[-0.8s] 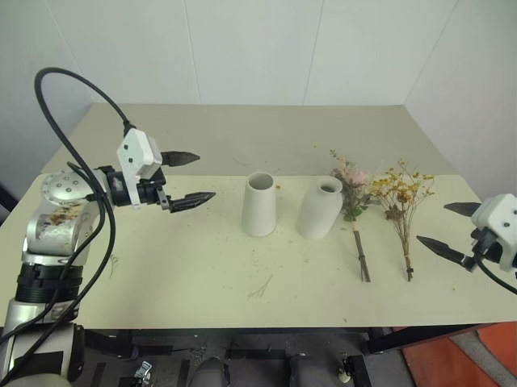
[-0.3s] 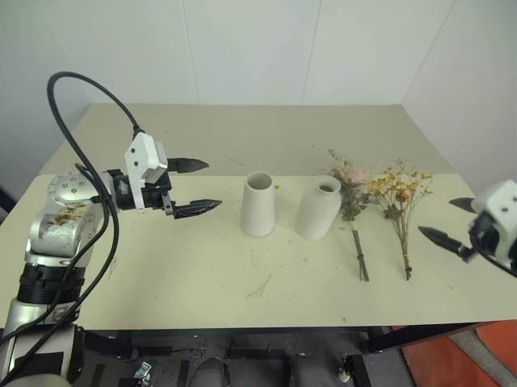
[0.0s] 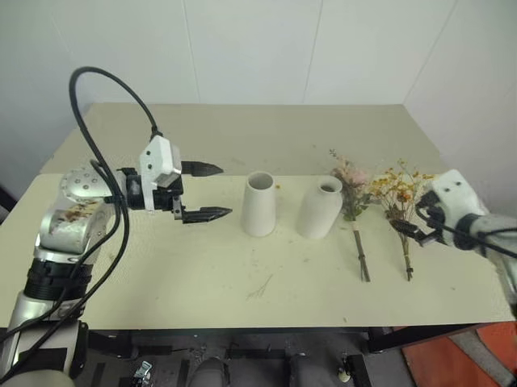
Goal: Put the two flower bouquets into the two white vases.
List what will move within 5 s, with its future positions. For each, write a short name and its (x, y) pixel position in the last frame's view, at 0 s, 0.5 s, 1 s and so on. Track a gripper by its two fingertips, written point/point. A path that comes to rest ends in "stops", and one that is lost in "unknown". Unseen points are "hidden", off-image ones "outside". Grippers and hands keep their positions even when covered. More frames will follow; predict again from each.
yellow flower bouquet: (402, 206) (405, 206) (402, 206) (379, 93) (332, 44) (291, 52) (275, 82) (267, 137) (263, 143) (258, 149) (256, 153)
pink rose bouquet: (354, 205) (354, 205) (354, 205) (341, 204) (339, 205) (350, 206) (358, 205) (359, 205) (359, 205) (360, 205) (368, 193)
left gripper: (224, 171)/(233, 210) (226, 178)/(235, 217) (220, 181)/(230, 219) (178, 181)/(193, 216) (166, 179)/(183, 213) (170, 177)/(187, 212) (171, 177)/(188, 211) (174, 177)/(191, 212) (182, 184)/(196, 222) (191, 191)/(200, 231) (201, 196)/(207, 239)
right gripper: (414, 202)/(389, 221) (406, 196)/(392, 225) (402, 206)/(399, 221) (376, 121)/(371, 128) (321, 74)/(316, 75) (276, 83)/(271, 83) (264, 110)/(253, 114) (271, 135)/(240, 152) (318, 160)/(288, 176) (366, 186)/(337, 201) (389, 201)/(364, 213)

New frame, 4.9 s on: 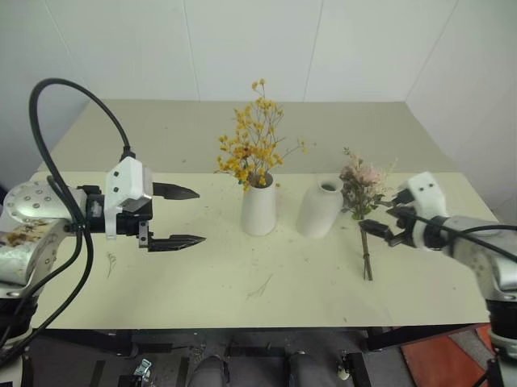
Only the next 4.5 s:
pink rose bouquet: (360, 205) (397, 144) (434, 83) (429, 49) (378, 55) (372, 73) (348, 110) (337, 125) stops
left gripper: (200, 196)/(206, 239) (204, 198)/(211, 240) (207, 200)/(216, 242) (212, 203)/(221, 245) (216, 206)/(225, 248) (217, 200)/(226, 242) (214, 197)/(224, 239) (203, 197)/(214, 238) (181, 204)/(193, 243) (160, 212)/(175, 249)
right gripper: (385, 210)/(359, 223) (404, 164)/(386, 173) (422, 119)/(412, 123) (410, 88)/(405, 89) (358, 103)/(352, 104) (352, 123)/(346, 123) (361, 143)/(334, 151) (387, 176)/(362, 198) (429, 206)/(412, 241) (447, 214)/(431, 248)

